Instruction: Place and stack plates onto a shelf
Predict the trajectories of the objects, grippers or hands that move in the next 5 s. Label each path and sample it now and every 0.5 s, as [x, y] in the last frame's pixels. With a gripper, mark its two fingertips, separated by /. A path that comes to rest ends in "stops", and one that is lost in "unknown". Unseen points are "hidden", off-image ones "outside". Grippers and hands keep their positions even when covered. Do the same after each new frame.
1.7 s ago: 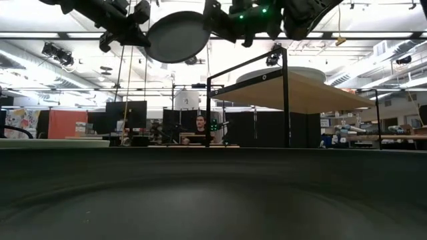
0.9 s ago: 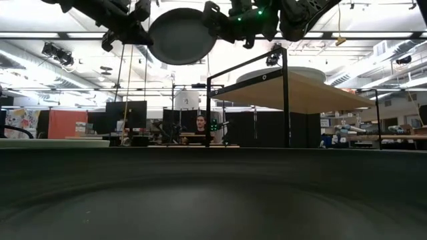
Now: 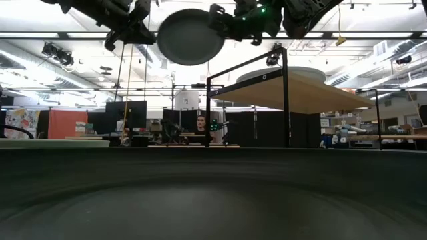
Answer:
dark gray plate: [191, 37] [220, 33] [248, 26] [266, 25] [272, 39] [276, 52] [276, 59] [277, 65] [278, 71] stops
robot's right gripper: [219, 33]/[220, 33] [238, 27]/[239, 27] [273, 13]/[274, 13] [282, 26]/[282, 27] [284, 50]/[284, 51] [285, 65]/[286, 66] [287, 68]/[288, 69] [287, 68]/[288, 69] [286, 67]/[289, 70] [286, 68]/[290, 73] [287, 71]/[291, 75]

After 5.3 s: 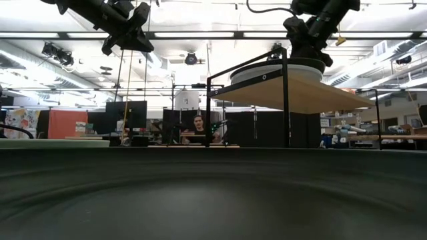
robot's right gripper: [287, 70]/[291, 74] [292, 52]/[296, 57] [304, 11]/[305, 19] [367, 27]/[365, 36] [415, 85]/[410, 92] outside outside outside outside outside outside

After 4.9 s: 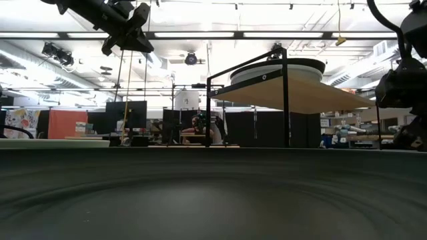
translucent green plate: hidden hidden hidden [409, 61] [359, 31] [323, 34] [315, 54] [324, 64] [327, 74] hidden hidden
robot's right gripper: outside outside outside outside [358, 34]/[358, 35] [324, 31]/[324, 31] [331, 47]/[331, 47] [342, 54]/[343, 54] [339, 65]/[340, 65] [336, 74]/[336, 74] [334, 75]/[336, 75]

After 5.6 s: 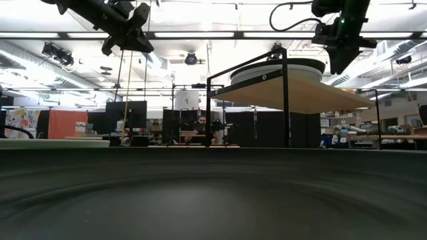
pale green plate: [44, 146] [44, 146] [44, 146] [44, 146] [44, 146] [44, 146] [44, 146] [44, 146] [45, 146] [70, 110] [118, 53]
robot's left gripper: [152, 51]/[154, 49] [160, 47]/[161, 45] [138, 61]/[138, 58] [96, 75]/[95, 63] [55, 109]/[45, 101] [40, 138]/[26, 135] [44, 152]/[30, 150] [41, 154]/[35, 153] [32, 153]/[31, 153] [36, 114]/[35, 114] [101, 79]/[101, 78]
robot's right gripper: [333, 75]/[339, 75] [331, 73]/[336, 73] [321, 61]/[326, 63] [316, 48]/[319, 51] [308, 29]/[310, 34] [305, 18]/[306, 24] [287, 26]/[287, 33] [279, 14]/[278, 23] stops

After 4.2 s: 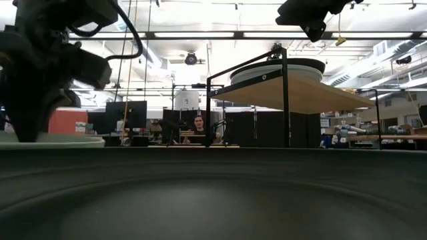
pale green plate: [41, 143] [90, 87] [144, 42] [196, 40] [200, 32] [200, 29] [201, 30] [202, 30] [206, 30] [220, 29] [253, 25]
robot's left gripper: [24, 145]/[23, 144] [50, 91]/[50, 90] [136, 77]/[136, 77] [169, 58]/[170, 57] [170, 38]/[171, 38] [167, 37]/[168, 37] [167, 37]/[167, 37] [167, 37]/[168, 37] [169, 37]/[171, 36] [171, 37]/[175, 33] [172, 37]/[176, 33]
robot's right gripper: [279, 15]/[277, 24] [279, 15]/[277, 24] [275, 12]/[274, 21] [261, 5]/[262, 14] outside/[251, 11] [230, 9]/[238, 15] [227, 23]/[236, 27] [230, 23]/[233, 24] [234, 25]/[235, 25] [249, 21]/[250, 21] [288, 9]/[289, 9]

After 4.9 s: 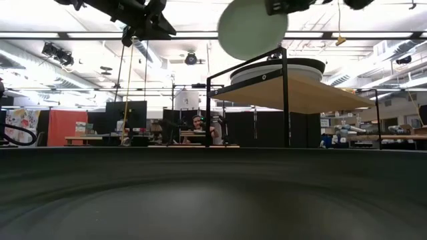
pale green plate: [253, 27] [252, 18] [251, 9] [253, 3] [261, 13] [267, 46] [271, 60] [275, 66] [277, 67] stops
robot's right gripper: [279, 12]/[280, 12] outside outside outside [280, 21]/[280, 21] [280, 49]/[280, 50] [285, 65]/[285, 65] [286, 68]/[288, 70] [284, 67]/[288, 72] stops

